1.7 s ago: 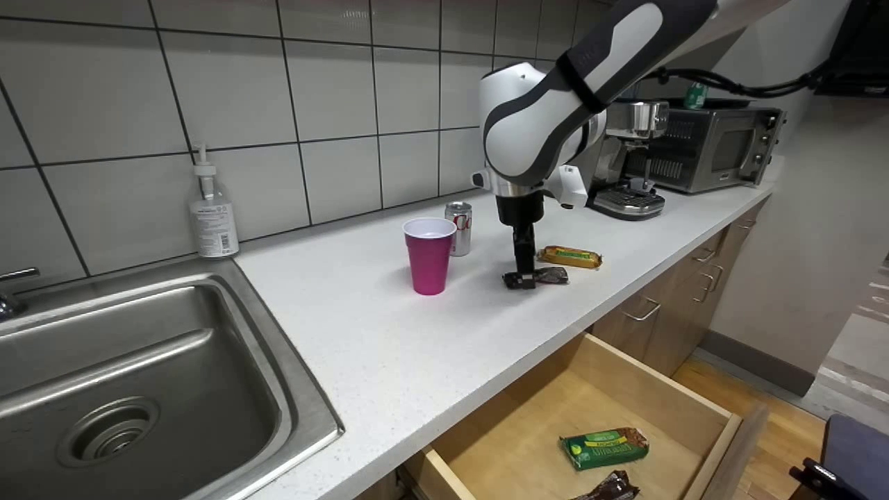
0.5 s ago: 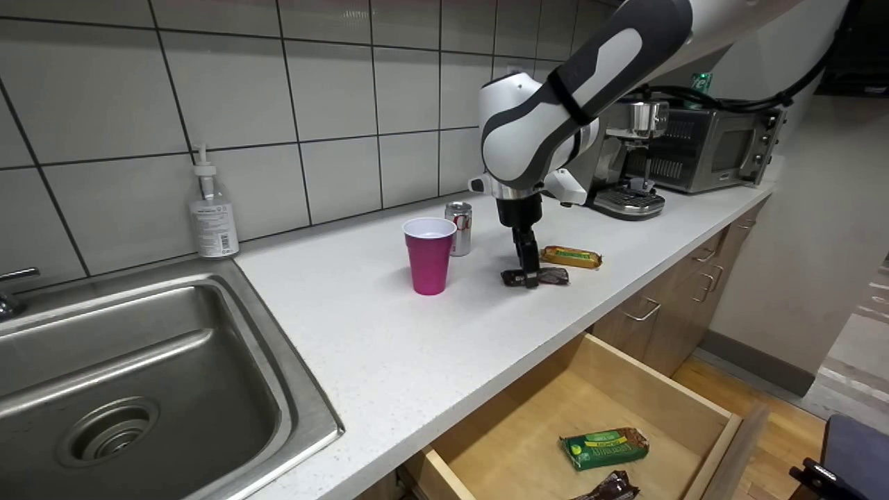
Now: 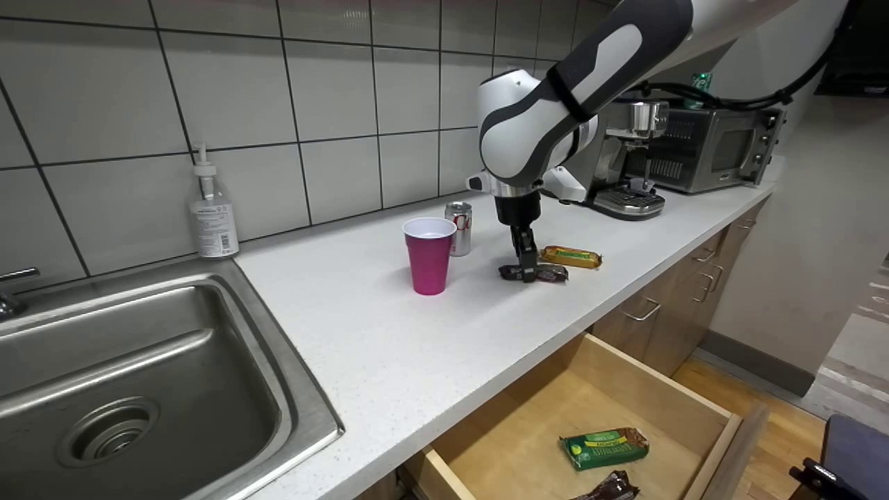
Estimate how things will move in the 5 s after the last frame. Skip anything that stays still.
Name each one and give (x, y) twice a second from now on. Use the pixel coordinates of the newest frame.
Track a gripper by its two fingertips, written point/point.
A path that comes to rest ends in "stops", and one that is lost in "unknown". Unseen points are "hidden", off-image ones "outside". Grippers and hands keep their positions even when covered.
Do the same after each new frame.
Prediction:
dark brown snack bar: (533, 274) (540, 279) (547, 284) (560, 294) (594, 327) (626, 362) (617, 411) (609, 461) (606, 477) stops
gripper: (527, 274)/(530, 281) (526, 273)/(528, 278) (527, 278)/(529, 283) (554, 294)/(558, 300) (597, 320)/(604, 327) (616, 362)/(624, 370) (610, 385)/(619, 394) (600, 402)/(615, 417) (586, 384)/(630, 429) (584, 333)/(625, 382) (583, 282)/(611, 324)

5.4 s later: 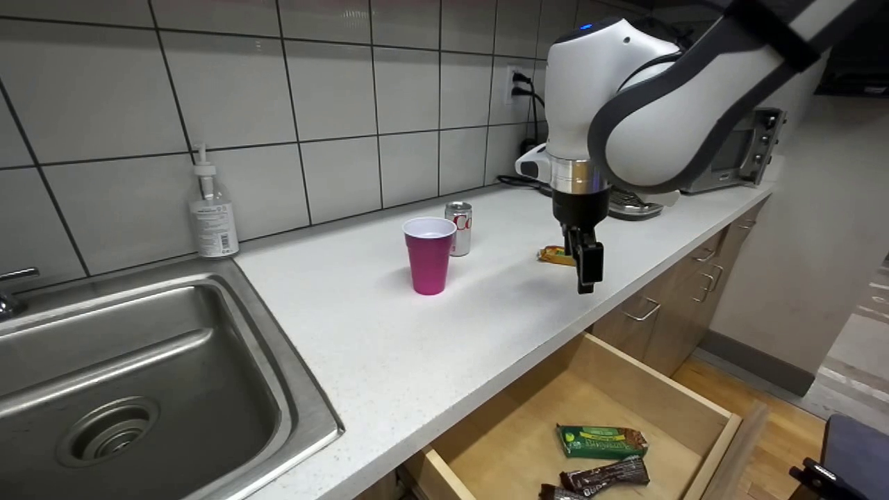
orange granola bar: (569, 257) (569, 257) (569, 257) (569, 257) (569, 257) (569, 257) (565, 257) (556, 259) (550, 266) (568, 284) (597, 319)
gripper: (570, 256)/(586, 291) (556, 246)/(560, 275) (558, 240)/(557, 265) (565, 241)/(563, 264) (571, 246)/(566, 267) (570, 253)/(566, 266) (568, 255)/(566, 264) (551, 256)/(551, 265) (544, 263)/(546, 273) (560, 280)/(567, 293) (587, 314)/(601, 331)

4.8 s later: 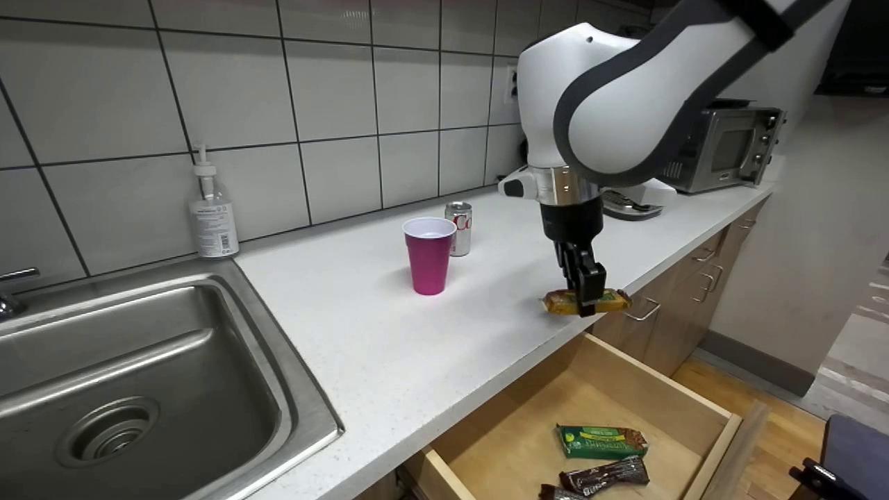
orange granola bar: (586, 301) (612, 344) (616, 385) (615, 414) (603, 436) (599, 446) (586, 451) stops
gripper: (576, 298)/(587, 314) (600, 339)/(617, 359) (603, 377)/(623, 401) (602, 405)/(622, 432) (588, 428)/(606, 456) (588, 436)/(606, 465) (580, 417)/(614, 469) (576, 387)/(612, 447) (621, 381)/(649, 445) (695, 398)/(710, 473) (795, 446)/outside

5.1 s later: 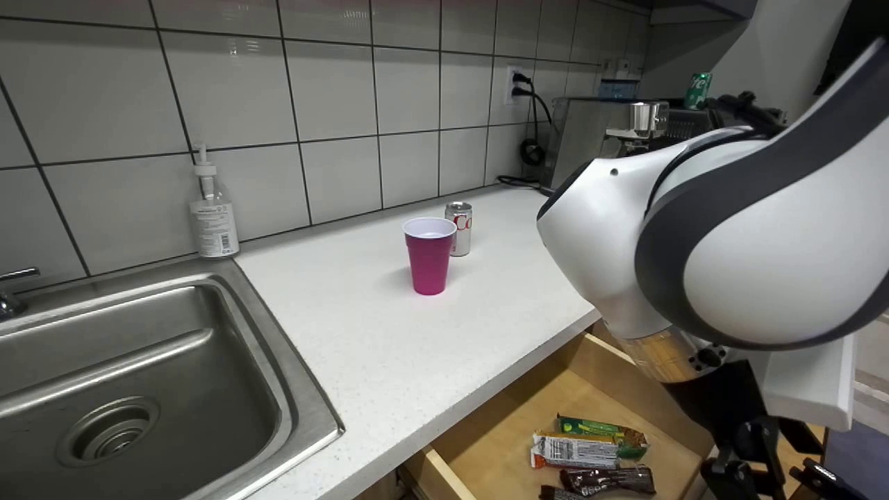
dark brown snack bar: (607, 481) (607, 481) (605, 480) (591, 468) (566, 446) (545, 428) (539, 422) (537, 421) (530, 415) (522, 407) hidden
orange granola bar: (582, 451) (582, 451) (580, 450) (567, 440) (544, 422) (525, 406) (520, 401) (517, 400) (511, 395) (502, 388) hidden
green granola bar: (601, 436) (601, 436) (600, 435) (587, 426) (565, 410) (547, 397) (542, 393) (541, 392) (534, 387) (525, 381) hidden
dark brown snack bar: (586, 499) (586, 499) (585, 499) (575, 494) (551, 473) (529, 453) (522, 447) (520, 446) (511, 439) (502, 429) hidden
wooden drawer: (583, 444) (583, 444) (581, 443) (569, 439) (550, 434) (534, 428) (529, 426) (528, 425) (523, 423) (515, 420) (507, 416)
gripper: (805, 453)/outside outside outside (753, 499)/outside (705, 479)/outside (662, 456)/(620, 499) (649, 446)/(612, 490) (642, 430)/(617, 475) (632, 421)/(612, 467) (613, 407)/(592, 452) (608, 402)/(578, 443)

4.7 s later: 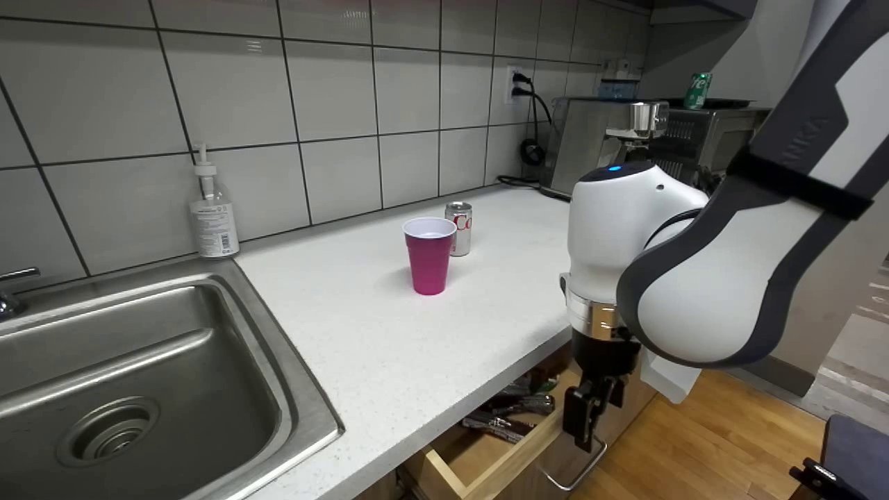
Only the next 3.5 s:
wooden drawer: (511, 418) (503, 415) (495, 412) (488, 409) stops
gripper: (611, 404)/(586, 447) (605, 400)/(572, 439) (594, 394)/(555, 426) (572, 379)/(532, 409) (568, 380)/(529, 410) (569, 373)/(530, 402) (584, 342)/(545, 370) (608, 324)/(570, 354)

